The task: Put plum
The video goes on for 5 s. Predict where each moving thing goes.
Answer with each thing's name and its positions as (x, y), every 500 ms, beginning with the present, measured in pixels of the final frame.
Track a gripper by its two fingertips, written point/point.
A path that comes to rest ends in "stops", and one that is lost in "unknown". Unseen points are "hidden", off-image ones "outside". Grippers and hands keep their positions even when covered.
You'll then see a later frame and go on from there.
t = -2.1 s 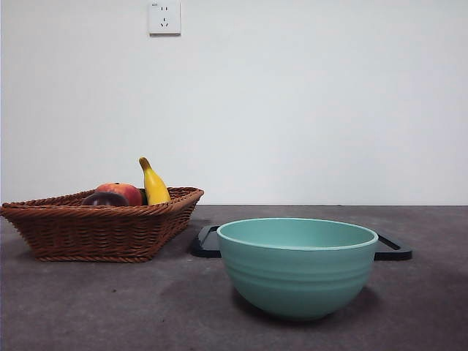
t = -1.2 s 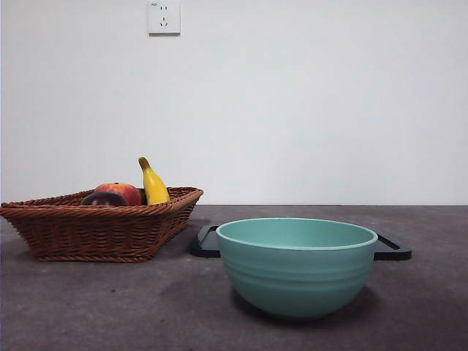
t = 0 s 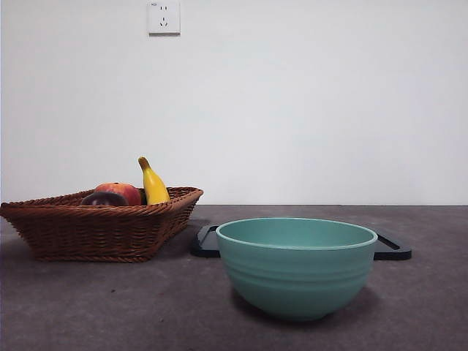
dark purple plum: (105, 215) (105, 215) (105, 215) (105, 215) (105, 215) (105, 215) (103, 214) (135, 143) (217, 108) (279, 190) (290, 243)
left gripper: outside outside outside outside (69, 140)/(122, 126) (79, 207)/(132, 201) (81, 225)/(129, 221) (118, 159)/(162, 147) (201, 125)/(252, 106) (263, 206)/(319, 198) (276, 255)/(335, 261)

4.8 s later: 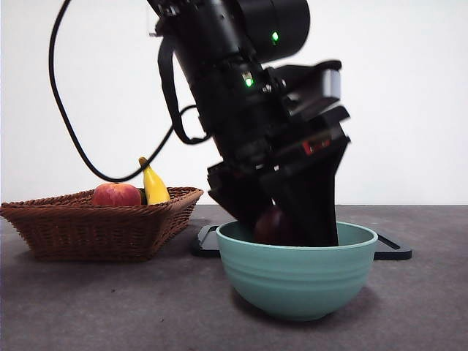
dark purple plum: (290, 236) (290, 252) (295, 254) (295, 254) (295, 254) (295, 254) (295, 254) (295, 254) (296, 251) (285, 182) (286, 190)
teal ribbed bowl: (297, 268) (291, 268) (295, 269) (295, 269) (295, 269) (295, 269) (295, 269) (295, 269) (295, 266) (287, 193) (286, 199)
left gripper: (276, 253)/(333, 257) (275, 256)/(338, 264) (289, 164)/(348, 153) (182, 39)/(228, 14) (84, 9)/(123, 1) (70, 49)/(106, 5) (64, 68)/(99, 7) stops
right gripper: outside outside outside outside outside (415, 39)/(455, 97) (374, 118)/(417, 154) (330, 222)/(365, 228) (329, 239)/(343, 239) (321, 175)/(332, 177) (318, 185)/(327, 187)

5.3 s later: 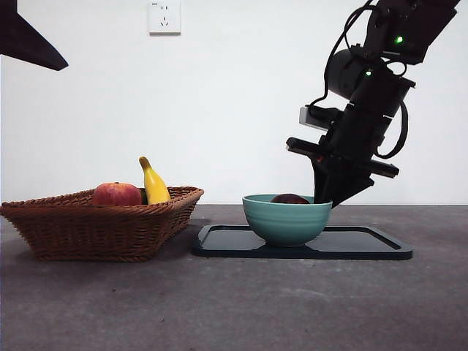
left gripper: (64, 68)/(99, 7) (64, 68)/(99, 7) (64, 68)/(99, 7) (64, 68)/(99, 7) (64, 68)/(99, 7) (64, 68)/(98, 7) (148, 86)/(184, 40) (238, 120)/(281, 92) (271, 178)/(314, 171) (272, 200)/(313, 198) (270, 205)/(310, 205)
right gripper: (317, 208)/(325, 210) (335, 124)/(349, 130) (362, 14)/(383, 25) outside (442, 3)/(458, 33) (442, 3)/(458, 33) (442, 3)/(458, 33) (442, 3)/(458, 33) (451, 7)/(467, 37) stops

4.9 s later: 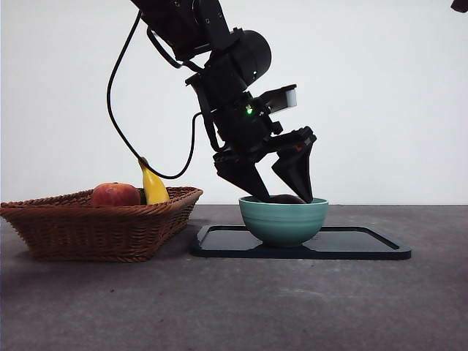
dark purple plum: (286, 213) (284, 213) (284, 208) (246, 82) hidden (114, 86) (104, 176) (106, 213) stops
left gripper: (270, 203)/(310, 203) (270, 213)/(311, 213) (273, 207)/(305, 207) (232, 81)/(264, 72) outside (95, 80)/(137, 75) (91, 169)/(127, 168) (93, 207)/(128, 209) (89, 189)/(133, 186) (87, 111)/(130, 83) (61, 57)/(98, 9)
right gripper: (453, 8)/(467, 39) (448, 6)/(465, 36) (446, 5)/(464, 35) (446, 5)/(463, 35) (443, 4)/(460, 34) (442, 4)/(459, 33) (441, 3)/(457, 32) (441, 3)/(457, 32) (441, 3)/(457, 32) (439, 1)/(454, 30) (436, 0)/(451, 28)

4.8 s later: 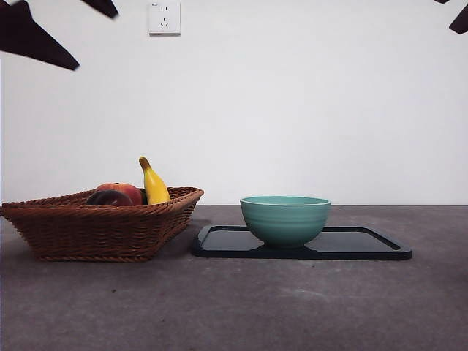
teal ribbed bowl: (285, 221) (285, 221) (285, 221) (285, 221) (285, 221) (285, 221) (286, 202) (294, 124) (316, 35) (318, 196) (312, 261)
left gripper: (78, 69)/(116, 17) (41, 42)/(77, 0) stops
right gripper: (437, 0)/(451, 29) (436, 0)/(450, 28) (421, 3)/(441, 30) (343, 53)/(382, 79) (324, 137)/(362, 154) (312, 201)/(341, 209) (318, 188)/(325, 190) (327, 110)/(334, 113) (352, 24)/(362, 27) (353, 164)/(363, 166) (349, 232)/(359, 232)

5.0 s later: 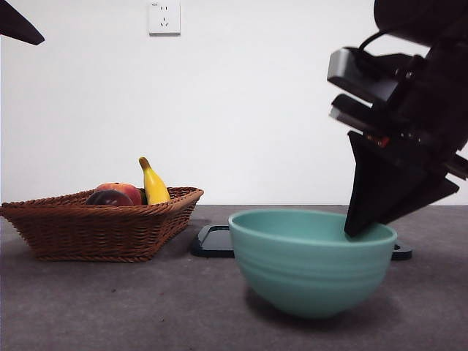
teal ribbed bowl: (312, 263) (303, 273) stops
left gripper: (42, 42)/(78, 0) (41, 42)/(77, 0) (39, 44)/(75, 0) (39, 44)/(75, 0) (39, 44)/(75, 0) (46, 25)/(64, 1) (51, 12)/(56, 2) (51, 12)/(56, 2) (51, 12)/(56, 2) outside outside
right gripper: (349, 234)/(358, 235) (333, 239)/(360, 240) (325, 107)/(354, 124) (384, 15)/(409, 42) (400, 0)/(423, 28) (406, 0)/(419, 15) (408, 0)/(413, 6) stops

